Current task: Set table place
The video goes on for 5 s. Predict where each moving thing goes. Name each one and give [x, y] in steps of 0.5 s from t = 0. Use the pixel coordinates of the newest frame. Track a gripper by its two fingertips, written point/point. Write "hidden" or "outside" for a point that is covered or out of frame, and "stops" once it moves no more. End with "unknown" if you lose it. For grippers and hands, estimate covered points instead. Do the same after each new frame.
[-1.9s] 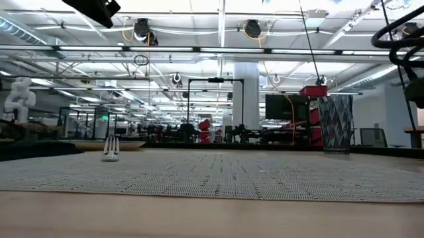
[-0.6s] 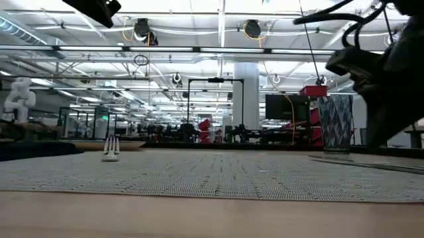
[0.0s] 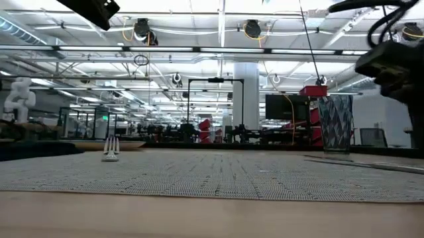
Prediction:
silver table knife: [377, 167] [377, 167] [374, 168] [371, 169] [364, 170] [343, 168] [331, 168] [320, 169] [318, 169] [302, 170] [297, 170]
silver fork: [111, 151] [111, 151] [109, 151] [107, 151] [105, 151] [104, 151] [100, 151] [94, 151] [93, 151] [89, 151] [87, 151]
grey woven placemat: [219, 173] [219, 173] [216, 172] [213, 172] [210, 171] [210, 171] [207, 171] [203, 172] [203, 172] [197, 172] [195, 173]
right gripper: [416, 153]/[423, 154] outside outside outside [358, 165]/[365, 167] [336, 159]/[343, 161] [324, 156]/[330, 158] [313, 154]/[319, 156] [314, 162]/[322, 164] [292, 157]/[298, 160] [289, 159]/[295, 162]

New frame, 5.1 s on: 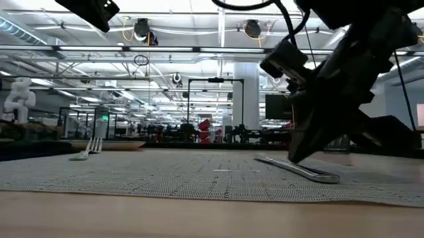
silver table knife: [297, 170] [297, 170] [297, 170] [292, 170] [282, 171] stops
right gripper: [290, 160]/[295, 163] [286, 159]/[293, 162] [290, 161]/[297, 164] [289, 164]/[296, 167] [281, 165]/[289, 168] [281, 122]/[286, 126] outside outside outside outside outside

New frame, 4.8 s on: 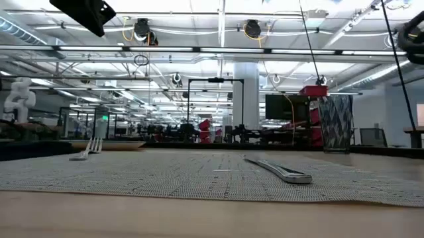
silver spoon: hidden [396, 136] [353, 147] [311, 158] [300, 162] stops
right gripper: outside [388, 141]/[397, 142] [343, 150]/[350, 151] [298, 158]/[304, 160] [285, 157]/[294, 159] [270, 139]/[278, 140] [254, 129]/[259, 131] [247, 137]/[252, 138] [244, 147]/[250, 148] [244, 155]/[249, 157] [242, 153]/[247, 155]

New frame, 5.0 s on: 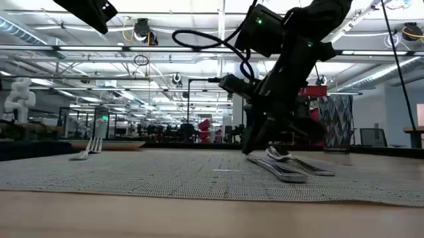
left gripper: [103, 34]/[107, 32] [103, 34]/[107, 32] [103, 34]/[107, 32] [103, 34]/[107, 32] [104, 34]/[107, 33] [104, 34]/[107, 33] [104, 34]/[107, 33] [104, 34]/[107, 33] [103, 35]/[107, 34] [103, 35]/[107, 34] [132, 57]/[136, 56]
right gripper: [242, 153]/[247, 155] [264, 155]/[270, 157] [260, 150]/[266, 152] [256, 144]/[262, 146] [252, 147]/[258, 149] [248, 150]/[253, 151] [247, 153]/[251, 155] [252, 158]/[256, 159] [243, 150]/[248, 152] [252, 147]/[258, 149] [285, 144]/[291, 145]

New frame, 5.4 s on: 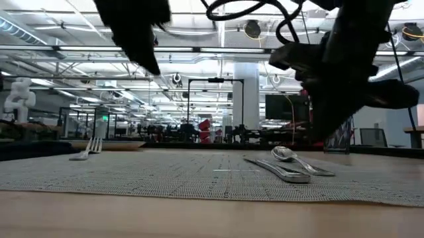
silver table knife: [278, 171] [278, 171] [278, 171] [278, 171] [278, 171] [269, 166] [274, 170] stops
left gripper: [156, 75]/[160, 73] [224, 118]/[230, 116] [187, 134]/[192, 133] [148, 69]/[152, 67] [142, 42]/[146, 40] [140, 41]/[144, 40] [141, 42]/[145, 40] [141, 42]/[145, 40] [140, 42]/[144, 40] [140, 42]/[144, 40] [136, 49]/[140, 48]
right gripper: [311, 141]/[318, 142] [346, 126]/[353, 127] [314, 110]/[321, 111] [262, 122]/[267, 124] [237, 141]/[242, 142] [248, 156]/[254, 158] [233, 134]/[237, 135] [239, 144]/[244, 145] [240, 148]/[246, 149] [241, 153]/[247, 154] [241, 149]/[247, 150]

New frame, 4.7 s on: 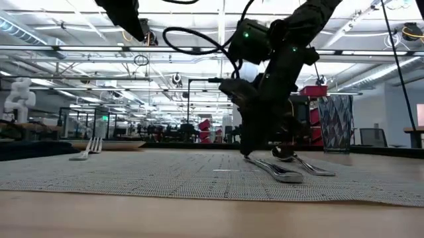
silver fork: [87, 151] [87, 151] [87, 151] [87, 151] [87, 151] [87, 151] [87, 151] [87, 151] [89, 144] [93, 126] [73, 110]
left gripper: [140, 42]/[144, 40] [132, 54]/[136, 53] [124, 67]/[128, 66] [129, 73]/[133, 72] [120, 93]/[124, 92] [96, 128]/[101, 128] [88, 144]/[97, 145] [85, 148]/[100, 149] [82, 146]/[97, 147] [90, 129]/[100, 129] [73, 112]/[79, 112]
right gripper: [241, 155]/[247, 156] [241, 145]/[247, 147] [252, 150]/[258, 151] [241, 117]/[247, 119] [251, 93]/[257, 95] [283, 93]/[288, 94] [292, 100]/[297, 100] [292, 100]/[297, 100] stops

